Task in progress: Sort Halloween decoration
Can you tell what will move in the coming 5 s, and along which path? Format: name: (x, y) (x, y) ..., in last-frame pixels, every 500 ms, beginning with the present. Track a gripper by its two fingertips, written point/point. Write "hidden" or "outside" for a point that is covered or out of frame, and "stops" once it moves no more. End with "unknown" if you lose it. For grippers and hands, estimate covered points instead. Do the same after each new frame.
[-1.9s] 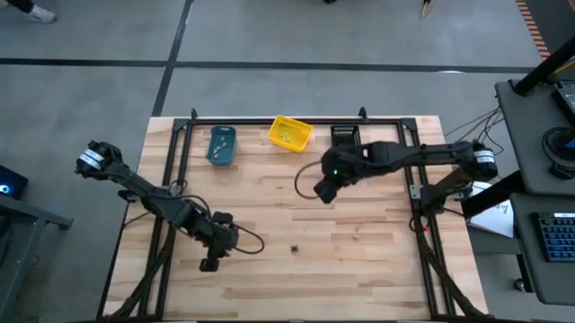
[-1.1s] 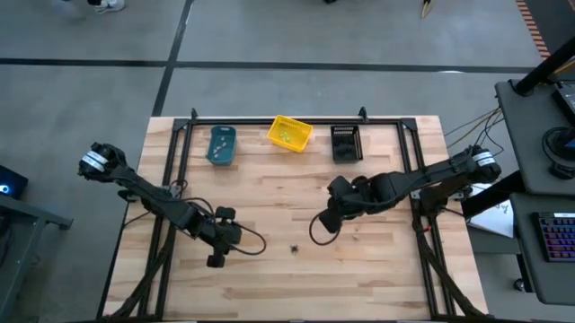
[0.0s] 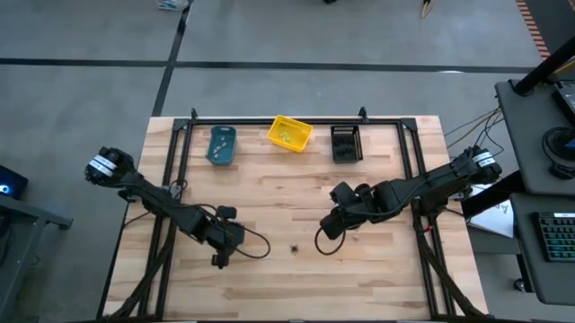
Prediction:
robot's left gripper: (237, 236)/(236, 244) (236, 235)/(235, 243) (238, 237)/(238, 238) (247, 242)/(247, 242) (251, 242)/(251, 242) (245, 240)/(245, 240) (240, 241)/(240, 241) (243, 241)/(243, 241) stops
robot's right gripper: (331, 216)/(334, 213) (328, 213)/(331, 211) (327, 212)/(330, 210) (322, 212)/(325, 209) (303, 206)/(305, 205) (288, 216)/(290, 214) (266, 228)/(268, 228) (254, 239)/(256, 239) stops

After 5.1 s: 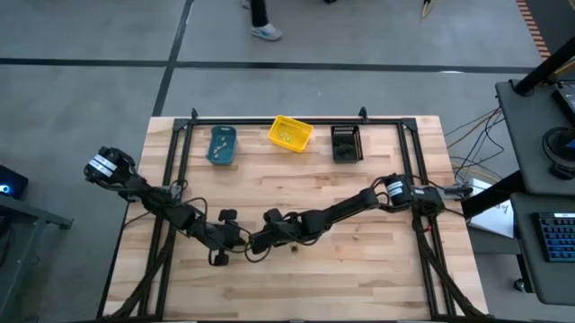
robot's left gripper: (244, 244)/(244, 244) (244, 244)/(244, 244) (244, 244)/(244, 244) (244, 244)/(244, 244) (245, 245)/(245, 245) (245, 245)/(245, 245) (238, 245)/(238, 245) (233, 238)/(233, 238) (234, 228)/(234, 228) (237, 203)/(237, 203) (245, 205)/(245, 205)
robot's right gripper: (254, 239)/(260, 237) (246, 243)/(252, 239) (255, 246)/(255, 236) (253, 245)/(252, 236) (253, 241)/(253, 236) (253, 239)/(253, 239) (253, 236)/(253, 236) (254, 224)/(254, 223) (260, 169)/(260, 169) (290, 126)/(290, 126) (290, 132)/(293, 130)

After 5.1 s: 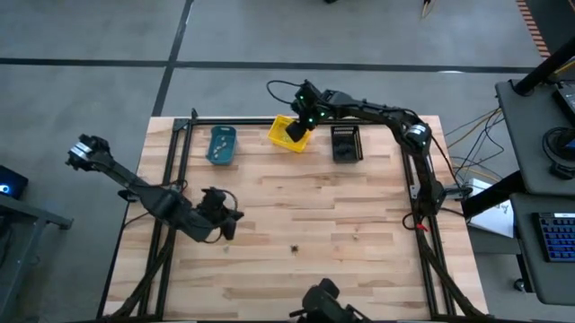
robot's left gripper: (244, 213)/(244, 213) (219, 239)/(219, 239) (223, 244)/(227, 246) (224, 242)/(230, 247) (225, 243)/(229, 245) (227, 246)/(227, 246) (231, 250)/(231, 250) (229, 246)/(229, 246) (230, 240)/(230, 240) (231, 241)/(235, 245) (238, 243)/(238, 251)
robot's right gripper: (291, 132)/(295, 129) (296, 137)/(300, 132) (295, 167)/(299, 161) (296, 182)/(300, 176) stops

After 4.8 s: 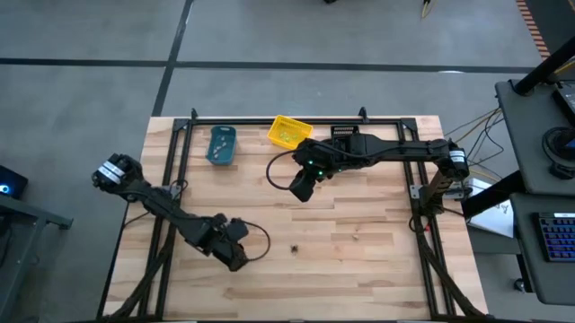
robot's left gripper: (237, 241)/(241, 247) (238, 238)/(236, 246) (241, 241)/(239, 249) (242, 243)/(241, 248) (241, 243)/(240, 247) (240, 245)/(240, 245) (248, 213)/(248, 213) (221, 142)/(221, 142) (217, 144)/(218, 144) (216, 137)/(222, 138) (235, 139)/(240, 142)
robot's right gripper: (296, 180)/(300, 174) (296, 183)/(300, 176) (296, 184)/(300, 178) (295, 184)/(300, 178) (295, 185)/(300, 179) (295, 185)/(300, 178) (299, 183)/(304, 176) (304, 173)/(307, 166) (304, 171)/(308, 164) (307, 172)/(311, 165) (308, 186)/(312, 180)

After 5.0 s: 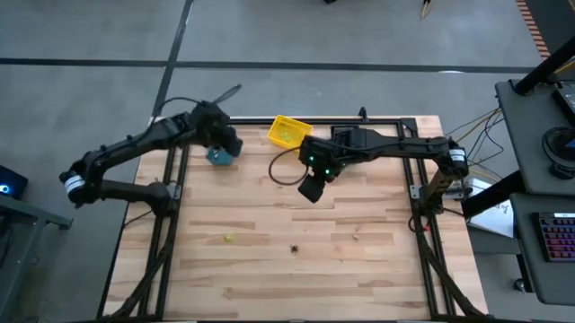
robot's left gripper: (235, 139)/(240, 142) (250, 180)/(254, 185) (252, 224)/(253, 232) (259, 242)/(259, 250) (255, 239)/(257, 247) (255, 238)/(257, 246) (256, 236)/(258, 244) (255, 234)/(257, 242) (259, 236)/(261, 244) (283, 251)/(283, 252) (289, 248)/(289, 248)
robot's right gripper: (308, 186)/(312, 180) (310, 212)/(314, 206) (321, 247)/(322, 239) (307, 258)/(307, 250) (299, 256)/(299, 249) (292, 256)/(292, 249) (291, 249)/(291, 248) (288, 244)/(288, 244) (303, 244)/(303, 244) (310, 250)/(310, 250) (304, 242)/(305, 242)

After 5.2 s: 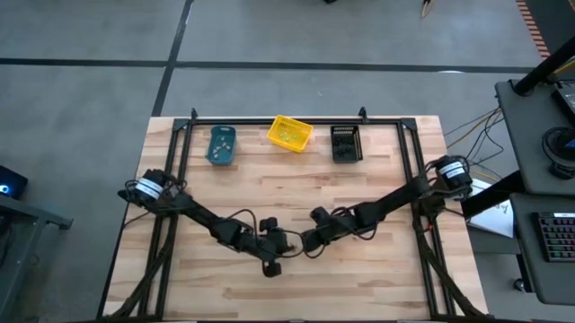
robot's left gripper: (291, 248)/(291, 248) (289, 248)/(289, 248) (288, 247)/(288, 247) (288, 247)/(288, 247) (286, 247)/(286, 247) (277, 240)/(277, 240) (265, 216)/(265, 216) (264, 207)/(264, 207) (264, 208)/(264, 208) (265, 208)/(265, 208) (257, 213)/(257, 213)
robot's right gripper: (302, 243)/(302, 243) (294, 246)/(298, 244) (290, 248)/(294, 245) (289, 251)/(293, 248) (291, 249)/(291, 249) (296, 241)/(296, 241) (312, 198)/(312, 198) (346, 140)/(346, 140) (347, 141)/(348, 141) (344, 143)/(346, 142) (339, 144)/(345, 142)

